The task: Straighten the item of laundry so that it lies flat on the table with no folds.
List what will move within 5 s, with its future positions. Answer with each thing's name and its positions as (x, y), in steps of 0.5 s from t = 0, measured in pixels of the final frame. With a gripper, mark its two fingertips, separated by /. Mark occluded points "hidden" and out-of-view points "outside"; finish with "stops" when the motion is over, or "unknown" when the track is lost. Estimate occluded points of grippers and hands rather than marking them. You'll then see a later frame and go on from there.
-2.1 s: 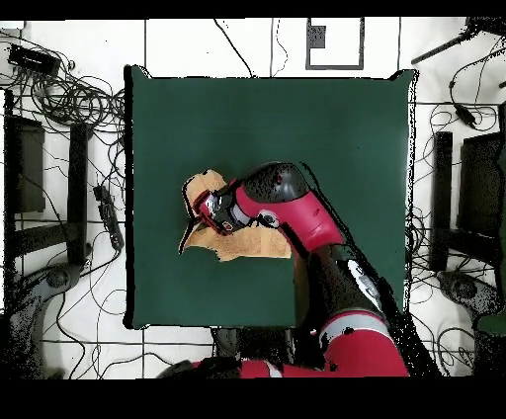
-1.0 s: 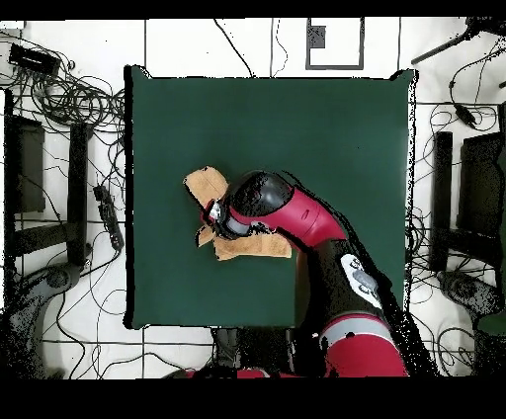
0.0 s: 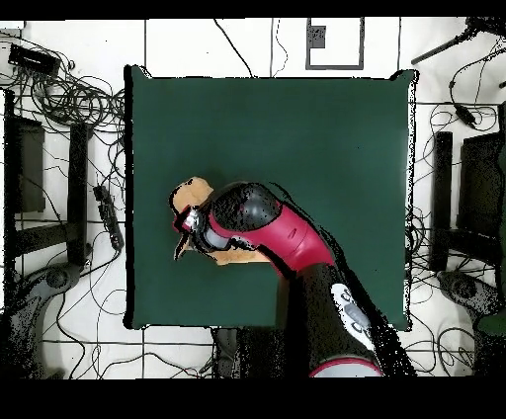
tan towel: (229, 228) (215, 232) (213, 233) (212, 240) (209, 249) (207, 259) (206, 273) (208, 283) (215, 292) (228, 298) (242, 297)
gripper: (192, 232)/(192, 232) (168, 229)/(168, 229) (169, 236)/(169, 236) (179, 258)/(179, 258) (177, 272)/(177, 272) (180, 284)/(180, 284) (185, 308)/(185, 308) (187, 325)/(187, 325) (214, 341)/(214, 341) (242, 343)/(242, 343) (272, 331)/(272, 331)

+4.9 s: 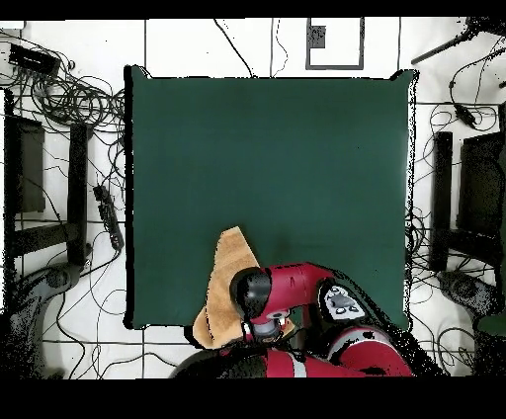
tan towel: (240, 298) (254, 293) (269, 282) (285, 267) (297, 252) (307, 240) (315, 229) (321, 219) (329, 206) (337, 197) (339, 194)
gripper: (265, 335)/(265, 335) (286, 319)/(286, 319) (312, 293)/(312, 293) (335, 266)/(335, 266) (347, 249)/(347, 249) (360, 233)/(360, 233) (368, 223)/(368, 223) (371, 214)/(371, 214) (369, 216)/(369, 216) (373, 228)/(373, 228) (373, 221)/(373, 221)

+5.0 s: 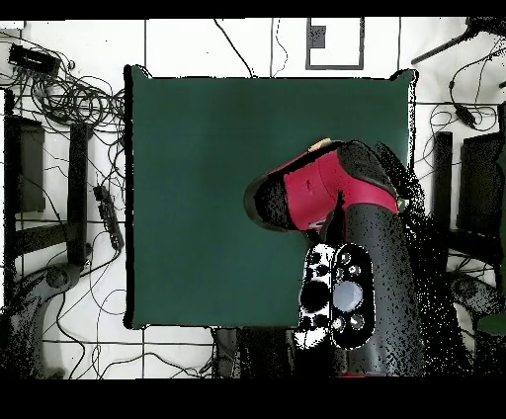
tan towel: (339, 194) (342, 191) (346, 187) (348, 185) (349, 184) (361, 186) (369, 188) (369, 189) stops
gripper: (373, 221)/(373, 221) (381, 200)/(381, 200) (390, 185)/(390, 185) (393, 179)/(393, 179) (394, 177)/(394, 177) (417, 181)/(417, 181) (432, 189)/(432, 189) (423, 193)/(423, 193) (416, 204)/(416, 204) (408, 204)/(408, 204) (401, 203)/(401, 203)

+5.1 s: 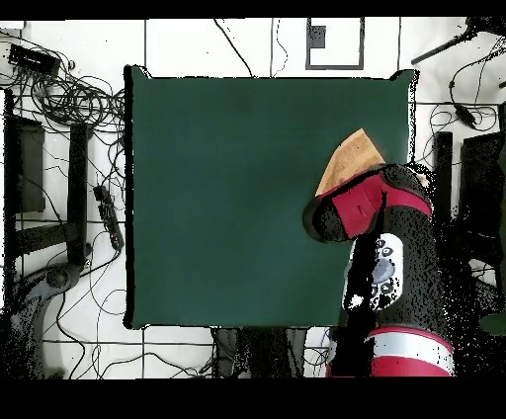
gripper: (400, 202)/(400, 202) (405, 197)/(405, 197) (414, 195)/(418, 187) (417, 195)/(425, 180) (406, 205)/(417, 192) (369, 242)/(385, 233) (339, 233)/(353, 224) (309, 218)/(321, 207) (297, 215)/(308, 205) (298, 220)/(309, 211) (314, 218)/(324, 208)

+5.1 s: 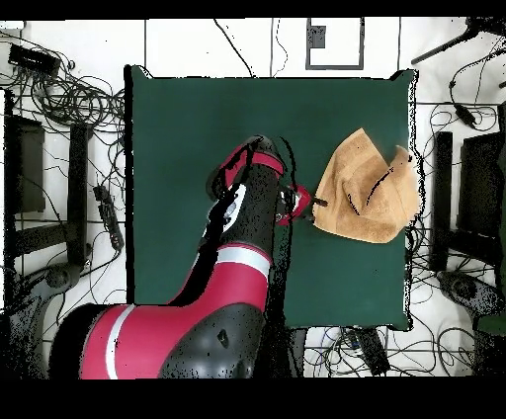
gripper: (316, 218)/(326, 207) (324, 215)/(333, 205) (314, 218)/(325, 209) (307, 219)/(318, 212) (305, 220)/(316, 214) (307, 222)/(318, 216) (309, 222)/(319, 216) (316, 226)/(326, 219) (326, 221)/(333, 214) (330, 213)/(330, 213) (329, 213)/(329, 213)

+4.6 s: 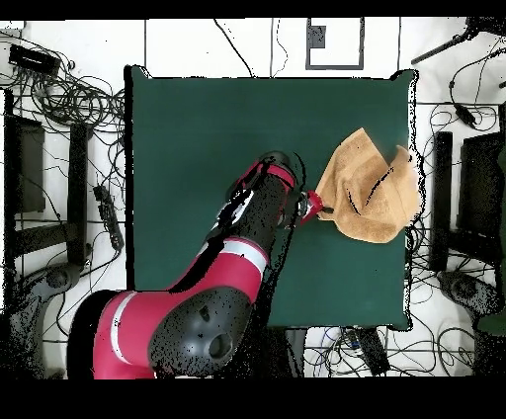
tan towel: (369, 190) (369, 190) (361, 192) (352, 194) (343, 196) (334, 200) (319, 209) (301, 219) (290, 229) (277, 237) (267, 239)
gripper: (331, 213)/(331, 213) (328, 213)/(328, 213) (317, 213)/(317, 213) (305, 215)/(305, 215) (298, 217)/(298, 217) (289, 223)/(289, 223) (272, 236)/(272, 236) (255, 243)/(255, 243) (237, 255)/(237, 255) (218, 264)/(218, 264) (198, 262)/(208, 264)

